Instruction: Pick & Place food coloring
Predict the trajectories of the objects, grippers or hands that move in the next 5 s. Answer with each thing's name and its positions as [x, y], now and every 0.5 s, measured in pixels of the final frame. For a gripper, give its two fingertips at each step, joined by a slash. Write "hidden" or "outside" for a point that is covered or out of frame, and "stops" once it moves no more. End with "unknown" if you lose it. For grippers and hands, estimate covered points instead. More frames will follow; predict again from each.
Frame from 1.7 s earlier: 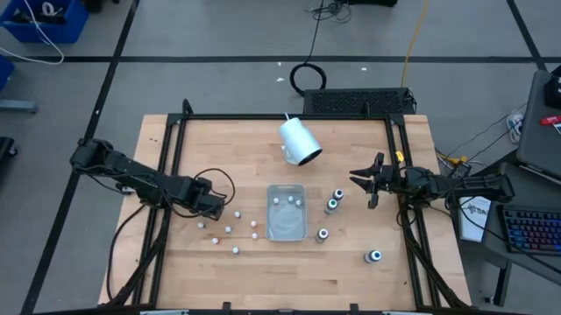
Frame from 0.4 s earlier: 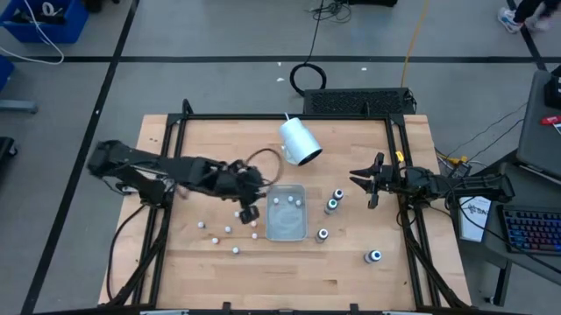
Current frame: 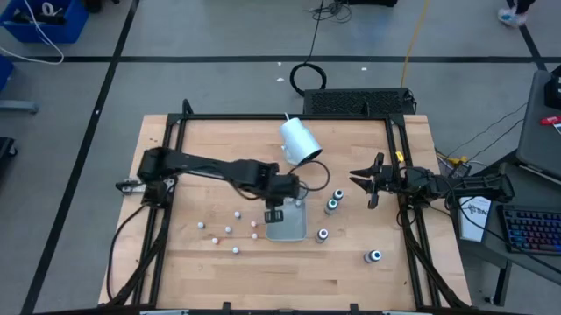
robot's left gripper: [281, 195]/[282, 198] [282, 193]/[283, 197] [284, 199]/[285, 202] [285, 200]/[285, 203] [283, 201]/[284, 204] [283, 204]/[284, 208] [283, 201]/[284, 211] [282, 194]/[285, 206] [233, 204]/[239, 216] [197, 212]/[208, 220] [196, 219]/[207, 225]

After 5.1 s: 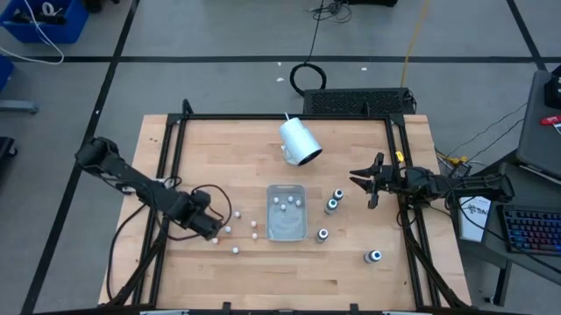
robot's left gripper: [194, 219]/[205, 225] [196, 224]/[207, 229] [195, 223]/[206, 228] [199, 224]/[207, 228] [201, 226]/[204, 227] [229, 216]/[231, 218] [268, 205]/[269, 209] [276, 206]/[277, 209] [270, 203]/[271, 206] [273, 204]/[274, 207] [273, 210]/[274, 213]

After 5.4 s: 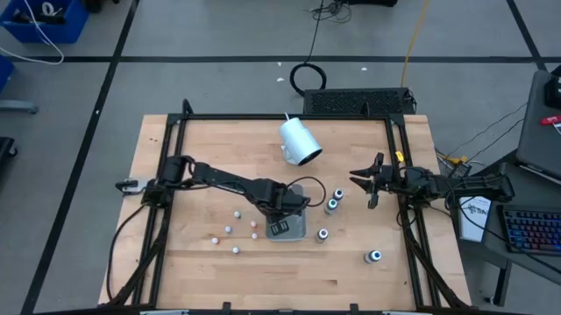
robot's left gripper: [273, 209]/[275, 215] [274, 207]/[277, 217] [256, 188]/[261, 198] [234, 202]/[240, 211] [233, 205]/[240, 213] [235, 210]/[242, 218] stops

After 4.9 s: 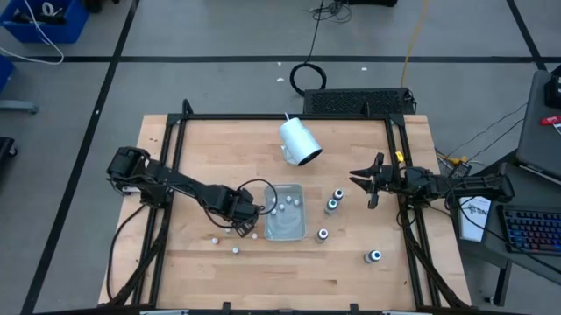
robot's left gripper: [234, 211]/[241, 219] [236, 211]/[242, 220] [235, 211]/[241, 219] [237, 213]/[239, 216] [254, 203]/[255, 206] [287, 207]/[288, 210] [291, 210]/[292, 213] [291, 213]/[292, 216] [290, 210]/[291, 212] [290, 209]/[291, 215] [289, 208]/[292, 217]

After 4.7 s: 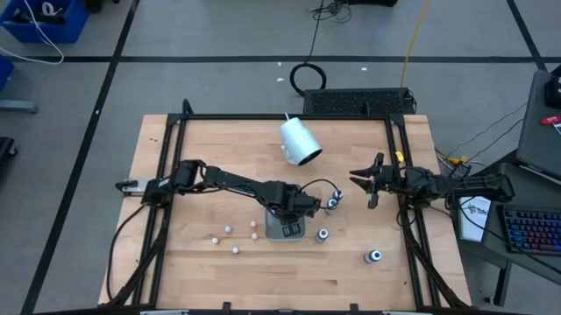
robot's left gripper: [288, 209]/[290, 217] [289, 208]/[292, 217] [294, 208]/[296, 216] [294, 206]/[295, 214] [262, 199]/[265, 208] [245, 199]/[248, 208] [237, 213]/[240, 221] [246, 213]/[251, 223] [250, 216]/[255, 225] [252, 220]/[257, 229] [253, 221]/[257, 230]

